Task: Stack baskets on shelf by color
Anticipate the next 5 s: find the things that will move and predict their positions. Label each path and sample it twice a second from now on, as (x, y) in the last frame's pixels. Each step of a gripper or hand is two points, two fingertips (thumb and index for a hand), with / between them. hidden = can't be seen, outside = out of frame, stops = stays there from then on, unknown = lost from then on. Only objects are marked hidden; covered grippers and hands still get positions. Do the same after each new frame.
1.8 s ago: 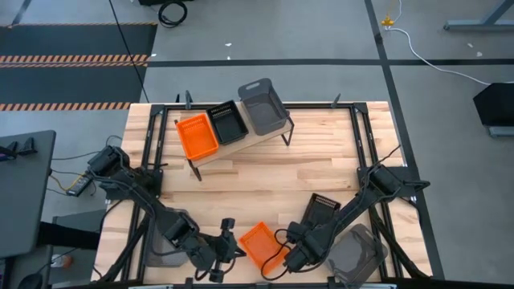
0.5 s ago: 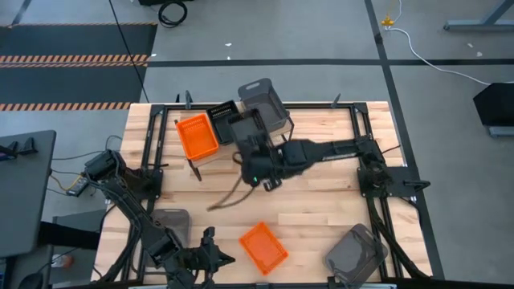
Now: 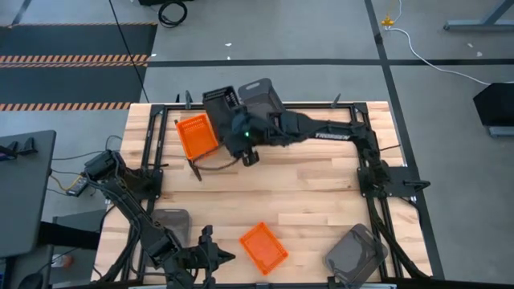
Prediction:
black plastic basket: (224, 110) (223, 112) (226, 115) (225, 120) (226, 120) (226, 117) (226, 114) (227, 116) (228, 119) stops
robot's right gripper: (228, 135)/(228, 135) (229, 136)/(229, 136) (232, 136)/(231, 135) (232, 138)/(231, 132) (234, 135)/(232, 126) (237, 137)/(235, 131) (235, 133)/(235, 131) (235, 136)/(234, 133) (234, 141)/(232, 132) (257, 177)/(257, 168) (294, 229)/(297, 221)

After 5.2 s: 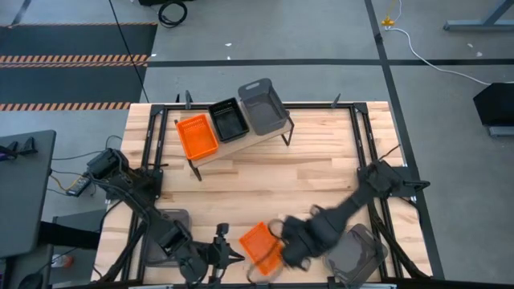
gray plastic basket: (356, 255) (356, 255) (356, 255) (353, 252) (346, 242) (330, 227) (299, 201) (274, 165) (268, 118) (266, 100) (264, 91)
robot's left gripper: (244, 259)/(244, 260) (246, 263)/(246, 264) (240, 271)/(240, 272) (238, 273)/(238, 274) (237, 272)/(237, 273) (238, 270)/(238, 272) (238, 270)/(238, 271) (240, 268)/(240, 269) (241, 262)/(241, 263) (242, 258)/(242, 259) (242, 256)/(242, 257)
robot's right gripper: (304, 244)/(308, 236) (323, 275)/(329, 267) (335, 278)/(343, 266) (339, 278)/(346, 268) (340, 271)/(340, 271) (328, 263)/(328, 262) (306, 235)/(306, 234) (282, 195)/(282, 194) (279, 149)/(279, 149) (269, 118)/(269, 118) (272, 111)/(272, 110)

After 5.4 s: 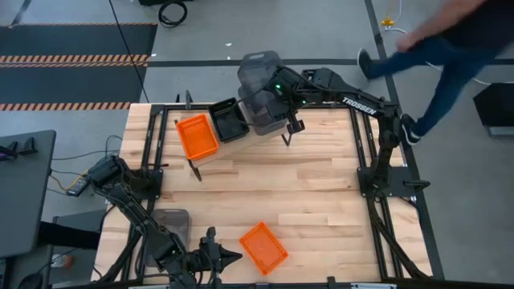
gray plastic basket: (263, 83) (262, 87) (262, 91) (262, 97) (264, 105) (267, 115) (270, 125) (269, 121) (267, 116) (263, 109) (262, 106)
gray plastic basket: (263, 107) (263, 107) (263, 107) (263, 107) (265, 111) (267, 119) (270, 127) (269, 124) (267, 119) (263, 111) (262, 109)
robot's right gripper: (275, 113)/(275, 113) (276, 114)/(275, 112) (274, 117)/(273, 114) (276, 117)/(274, 111) (277, 120)/(275, 111) (277, 125)/(275, 115) (278, 150)/(274, 142) (280, 144)/(278, 136) (281, 136)/(279, 128) (277, 126)/(276, 119) (278, 123)/(277, 116)

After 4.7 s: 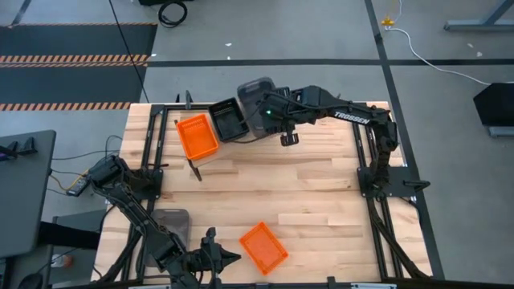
orange plastic basket: (263, 248) (263, 248) (263, 248) (263, 248) (263, 248) (263, 248) (263, 248) (252, 242) (230, 220) (224, 218) (224, 218)
robot's left gripper: (241, 256)/(241, 257) (241, 257)/(241, 258) (228, 276)/(228, 277) (225, 269)/(225, 269) (231, 261)/(231, 262) (250, 275)/(250, 275) (260, 256)/(261, 259) (248, 238)/(249, 240) (229, 222)/(229, 223) (225, 229)/(225, 229) (221, 242)/(220, 245)
robot's right gripper: (277, 123)/(276, 116) (277, 130)/(276, 123) (283, 194)/(281, 186) (291, 240)/(288, 233) (286, 263)/(283, 255) (285, 246)/(283, 239) stops

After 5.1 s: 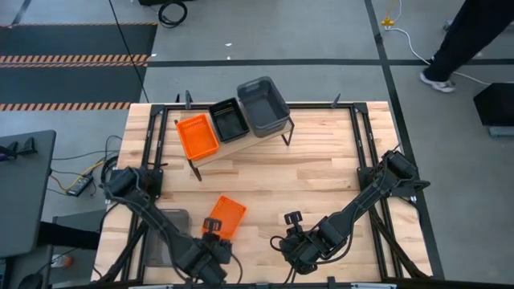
orange plastic basket: (224, 218) (224, 218) (224, 218) (219, 212) (221, 195) (215, 152) (192, 129) (188, 121) (184, 114) (187, 118) (193, 124)
passerby's hand: outside outside (500, 75)/(508, 79) (469, 138)/(473, 147) outside outside outside outside outside outside outside
robot's left gripper: (217, 241)/(215, 246) (216, 231)/(214, 244) (217, 231)/(214, 241) (215, 234)/(214, 234) (223, 220)/(223, 221) (219, 174)/(219, 174) (188, 149)/(188, 150) (187, 139)/(187, 139) (190, 130)/(190, 130) (200, 143)/(200, 143) (204, 149)/(204, 149)
robot's right gripper: (288, 248)/(286, 240) (288, 248)/(286, 240) (287, 248)/(285, 241) (287, 249)/(285, 241) (276, 240)/(274, 233) (270, 241)/(268, 233) (253, 213)/(252, 206) (248, 195)/(248, 188) stops

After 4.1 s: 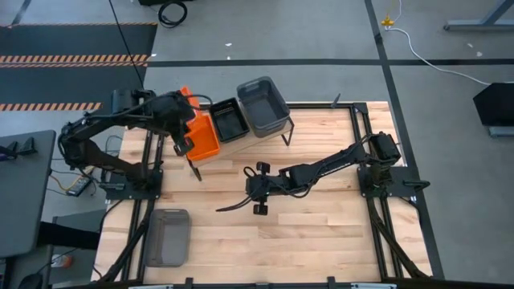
orange plastic basket: (183, 112) (189, 119) (194, 126) (198, 131) (196, 134) stops
robot's left gripper: (190, 130)/(190, 131) (202, 142)/(202, 143) (203, 148)/(203, 149) (200, 153)/(200, 153) (199, 152)/(200, 155) (199, 151)/(201, 155) (199, 150)/(202, 155) (200, 151)/(202, 157) (200, 153)/(203, 162) (193, 153)/(196, 159) (195, 158)/(196, 159)

